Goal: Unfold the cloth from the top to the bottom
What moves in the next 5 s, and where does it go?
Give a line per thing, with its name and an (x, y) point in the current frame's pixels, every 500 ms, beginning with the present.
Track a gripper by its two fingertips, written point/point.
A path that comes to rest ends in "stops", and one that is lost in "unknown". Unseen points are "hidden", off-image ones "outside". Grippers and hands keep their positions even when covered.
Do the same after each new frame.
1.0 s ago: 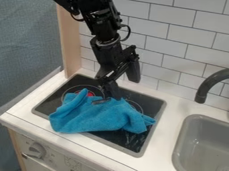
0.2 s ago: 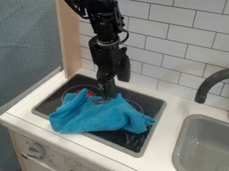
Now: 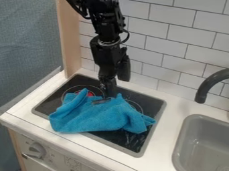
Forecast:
blue cloth: (99, 115) (99, 115) (99, 115) (99, 115) (100, 115) (101, 115) (102, 114) (98, 118) (94, 122) (95, 131) (95, 135)
black robot gripper: (111, 96)/(124, 80) (107, 97)/(117, 82) (103, 100)/(111, 86) (103, 107)/(111, 93) (103, 110)/(111, 98) (105, 106)/(110, 99) (107, 103)/(109, 100) (96, 110)/(98, 107) (85, 116)/(87, 114) (82, 140)/(84, 137) (82, 153)/(84, 150)

